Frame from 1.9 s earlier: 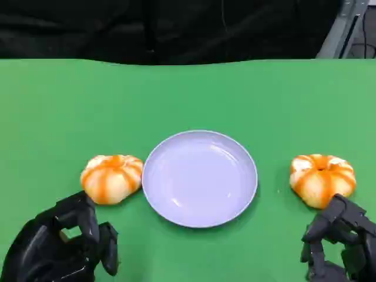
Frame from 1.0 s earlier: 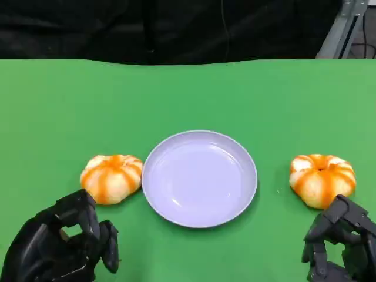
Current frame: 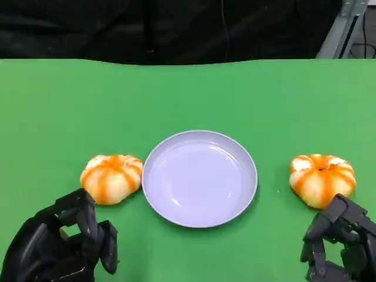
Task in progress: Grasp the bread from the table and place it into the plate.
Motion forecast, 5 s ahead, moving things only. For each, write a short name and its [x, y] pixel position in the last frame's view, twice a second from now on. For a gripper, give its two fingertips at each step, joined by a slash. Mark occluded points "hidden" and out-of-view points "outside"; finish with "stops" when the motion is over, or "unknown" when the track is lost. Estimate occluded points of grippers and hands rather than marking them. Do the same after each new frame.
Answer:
left gripper: [94, 241]/[93, 239] [96, 240]/[98, 237] [95, 235]/[97, 235] [94, 231]/[97, 232] [93, 228]/[97, 229] [96, 227]/[103, 227] [120, 238]/[130, 188] [127, 241]/[139, 170] [133, 230]/[149, 158] [128, 224]/[148, 159] [119, 216]/[137, 159]
right gripper: [311, 241]/[304, 239] [309, 243]/[303, 240] [307, 236]/[304, 241] [306, 229]/[305, 242] [305, 226]/[305, 243] [305, 227]/[305, 244] [304, 224]/[304, 242] stops

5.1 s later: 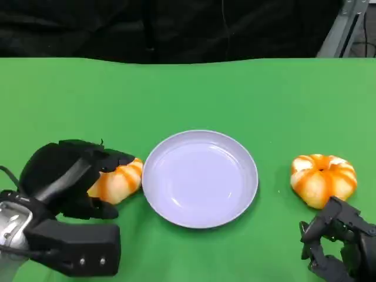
orange-striped round bread: [112, 179] [112, 179] [112, 179] [112, 179] [112, 179] [113, 176] [110, 163] [135, 137] [174, 143] [197, 153] [202, 160]
left gripper: [117, 214]/[135, 158] [112, 207]/[126, 154] [112, 209]/[127, 162] [112, 208]/[126, 162] [115, 204]/[128, 162] [115, 196]/[128, 166] [112, 186]/[119, 157] [137, 164]/[141, 133] [174, 169]/[180, 138] [195, 176]/[205, 148] [198, 182]/[210, 155]

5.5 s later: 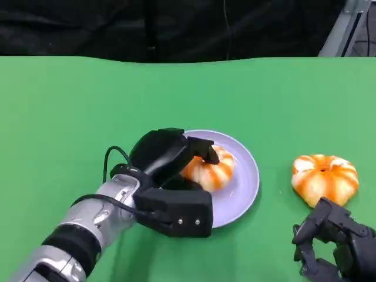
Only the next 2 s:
left gripper: [201, 188]/[216, 163] [201, 189]/[213, 141] [187, 195]/[196, 142] [151, 208]/[156, 177] [116, 221]/[116, 211]

